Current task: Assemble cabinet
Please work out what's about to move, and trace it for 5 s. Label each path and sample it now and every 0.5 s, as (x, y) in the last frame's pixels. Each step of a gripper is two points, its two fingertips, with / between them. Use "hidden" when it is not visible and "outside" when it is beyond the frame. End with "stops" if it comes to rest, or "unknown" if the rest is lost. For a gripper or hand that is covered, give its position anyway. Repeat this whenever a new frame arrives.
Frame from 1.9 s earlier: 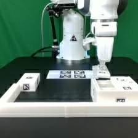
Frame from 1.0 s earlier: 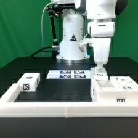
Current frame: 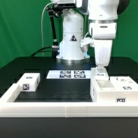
white cabinet door with handle: (100, 74) (100, 75) (101, 75) (100, 76) (101, 77) (103, 79) (105, 81) (106, 83) (106, 84) stops
gripper: (100, 70)/(100, 70) (100, 71)/(100, 70) (102, 72)/(102, 71) (100, 72)/(100, 71) (100, 72)/(99, 71) (103, 76)/(103, 76) (104, 77)/(103, 77) (106, 81)/(106, 80) (107, 82)/(106, 81) (108, 85)/(104, 79) (110, 88)/(103, 77)

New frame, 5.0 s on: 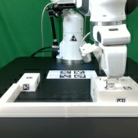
gripper: (110, 88)/(103, 77) (106, 75)/(102, 68) (103, 70)/(101, 64) (96, 70)/(107, 66) (96, 71)/(116, 67) (100, 70)/(125, 67) (97, 75)/(123, 74) (96, 77)/(121, 75) (94, 83)/(119, 82) (98, 86)/(122, 85) (99, 89)/(123, 88)

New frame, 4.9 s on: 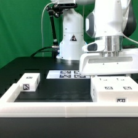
white cabinet door with handle: (107, 84) (107, 84) (107, 84) (106, 84) (106, 84) (106, 84) (106, 84) (106, 82) (107, 79) (107, 78) (107, 77)
white cabinet door with handle: (125, 84) (125, 84) (125, 84) (124, 84) (124, 84) (124, 84) (124, 84) (124, 82) (125, 79) (126, 78) (126, 76)
white cabinet body: (116, 90) (116, 90) (116, 90) (116, 90) (116, 90) (116, 90) (116, 90) (116, 88) (116, 85) (116, 83) (116, 81)
gripper: (99, 89)/(123, 88) (99, 89)/(123, 88) (94, 90)/(119, 89) (94, 90)/(119, 89) (95, 90)/(120, 89) (104, 90)/(111, 90) (104, 90)/(111, 90) (104, 85)/(110, 84) (105, 78)/(111, 78) (102, 78)/(109, 77) (106, 67)/(112, 66)

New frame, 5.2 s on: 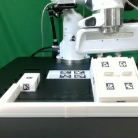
white cabinet door with handle: (107, 76) (107, 76) (108, 76) (108, 77) (107, 77) (106, 80) (107, 86) stops
white cabinet door with handle: (126, 76) (127, 76) (127, 76) (127, 77) (127, 77) (126, 80) (129, 86) stops
white cabinet body: (116, 80) (116, 79) (117, 78) (116, 78) (116, 77) (115, 79) (117, 83) stops
gripper: (106, 67)/(112, 67) (107, 63)/(113, 62) (109, 60)/(114, 59) (109, 56)/(114, 55) (109, 55)/(113, 54) (110, 52)/(113, 52) (111, 52)/(113, 52) (106, 52)/(119, 51) (99, 53)/(126, 51) (72, 58)/(97, 56) (53, 60)/(78, 59)

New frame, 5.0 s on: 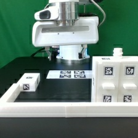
white cabinet top block: (29, 82) (29, 82) (29, 82) (29, 82) (29, 82) (29, 82) (28, 82) (34, 76) (57, 53) (89, 40) (105, 36)
gripper: (53, 60)/(78, 59) (53, 60)/(78, 59) (34, 66)/(58, 64) (20, 72)/(44, 70) (16, 79)/(40, 77) (15, 83)/(38, 82) (19, 83)/(35, 83) (23, 79)/(40, 78) (45, 52)/(62, 51) (74, 36)/(93, 35) (98, 36)/(121, 37)

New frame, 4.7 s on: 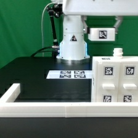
white cabinet door with handle: (107, 86) (107, 86) (107, 86) (107, 86) (108, 86) (108, 86) (108, 86) (108, 86) (108, 86) (109, 86) (111, 86)
white cabinet door with handle: (129, 86) (129, 86) (129, 86) (129, 86) (129, 86) (129, 86) (129, 86) (129, 86) (129, 86) (130, 86) (132, 86)
white cabinet body: (117, 83) (117, 83) (117, 83) (117, 83) (117, 83) (117, 82) (117, 82) (117, 82) (117, 82) (118, 82) (120, 82)
white cabinet top block: (101, 34) (108, 38) (115, 41) (121, 45) (121, 49) (121, 50) (120, 50) (120, 49) (120, 50) stops
gripper: (90, 34)/(111, 34) (98, 37)/(120, 38) (100, 40)/(122, 41) (108, 43)/(131, 43) (108, 49)/(131, 50) (107, 49)/(133, 50) (103, 49)/(136, 50) (103, 50)/(133, 50) (107, 50)/(130, 50) (107, 50)/(131, 50) (111, 51)/(134, 51)

